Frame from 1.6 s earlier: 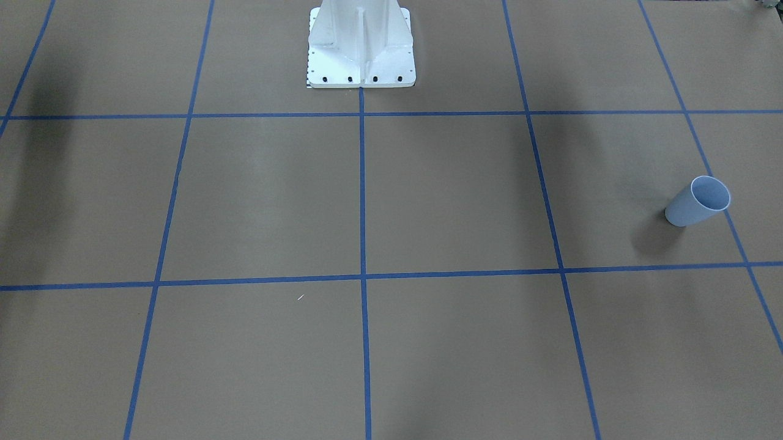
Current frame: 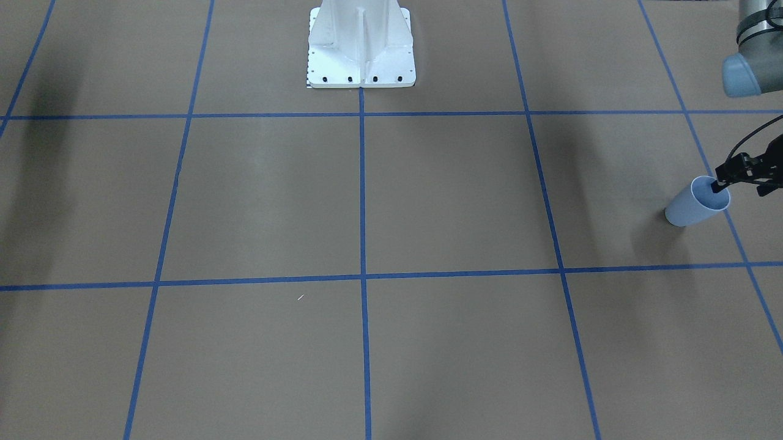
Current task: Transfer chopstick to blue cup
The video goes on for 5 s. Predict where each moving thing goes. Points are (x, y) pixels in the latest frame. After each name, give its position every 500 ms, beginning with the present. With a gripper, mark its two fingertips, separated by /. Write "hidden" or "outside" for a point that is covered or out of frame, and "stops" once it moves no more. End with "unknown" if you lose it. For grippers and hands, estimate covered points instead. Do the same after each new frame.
blue cup: (697, 202) (697, 202) (672, 200) (585, 196) (498, 191) (420, 189) (371, 191) (362, 191) (355, 191) (351, 204) (351, 206)
robot's left gripper: (759, 194)/(716, 190) (747, 196)/(705, 193) (729, 203)/(704, 201) (692, 200)/(690, 200) (561, 191)/(559, 192) (426, 184)/(423, 184) (389, 180)/(387, 181) (379, 178)/(376, 178) (376, 182)/(374, 182) (373, 196)/(371, 197) (372, 200)/(369, 200)

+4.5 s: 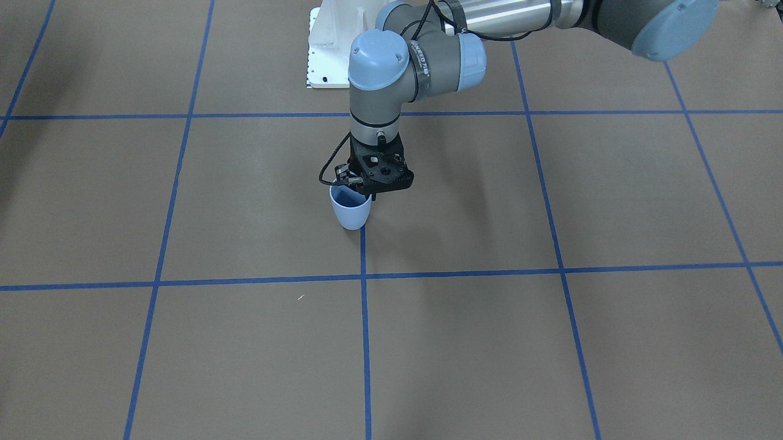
pink chopstick: hidden hidden hidden hidden hidden hidden hidden hidden hidden (34, 199) (133, 186)
robot's left gripper: (372, 197)/(370, 197) (372, 200)/(369, 200) (392, 197)/(360, 201) (412, 188)/(366, 193) (413, 188)/(367, 193) (412, 188)/(367, 193) (414, 189)/(369, 195) (415, 190)/(370, 195) (460, 184)/(414, 186) (579, 187)/(531, 185) (659, 192)/(609, 187)
robot's right gripper: outside outside outside outside outside outside outside outside outside outside (262, 132)/(256, 132)

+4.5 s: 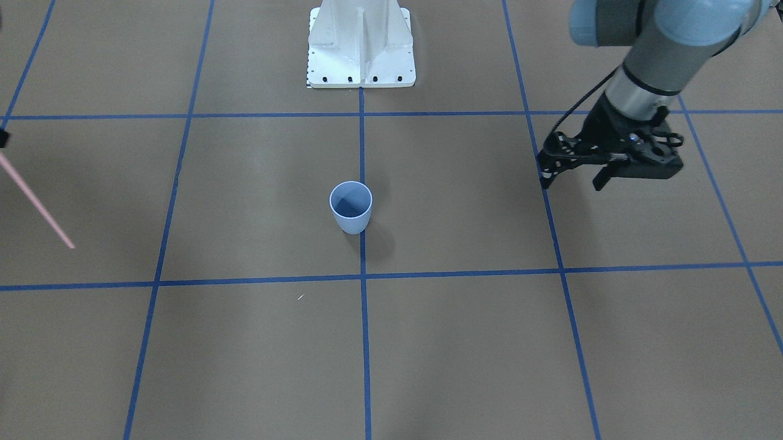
pink chopstick: (34, 199) (142, 185) (250, 171) (341, 161) (346, 176) stops
robot's left gripper: (589, 187)/(541, 185) (662, 192)/(611, 187) (671, 193)/(620, 188) (670, 193)/(620, 188) (669, 193)/(618, 188) (668, 193)/(618, 188) (675, 194)/(624, 188) (723, 192)/(669, 184) (778, 187)/(720, 176) outside/(745, 166) outside/(742, 164)
robot's right gripper: (13, 136)/(7, 136) (277, 131)/(272, 131) (339, 118)/(334, 118) (336, 123)/(331, 123) (343, 135)/(326, 132) (275, 139)/(230, 132) (107, 160)/(61, 157) outside outside stops

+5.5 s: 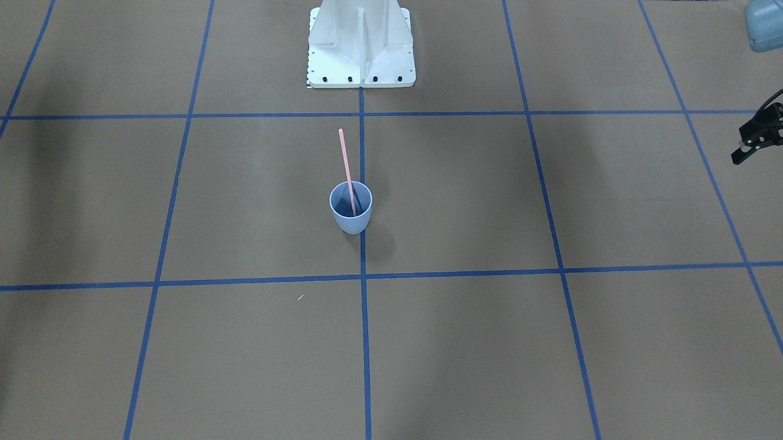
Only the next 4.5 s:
robot's left gripper: outside/(736, 161) outside/(745, 162) outside/(747, 169) outside/(747, 172) outside/(747, 172) outside/(747, 172) outside/(758, 177) stops

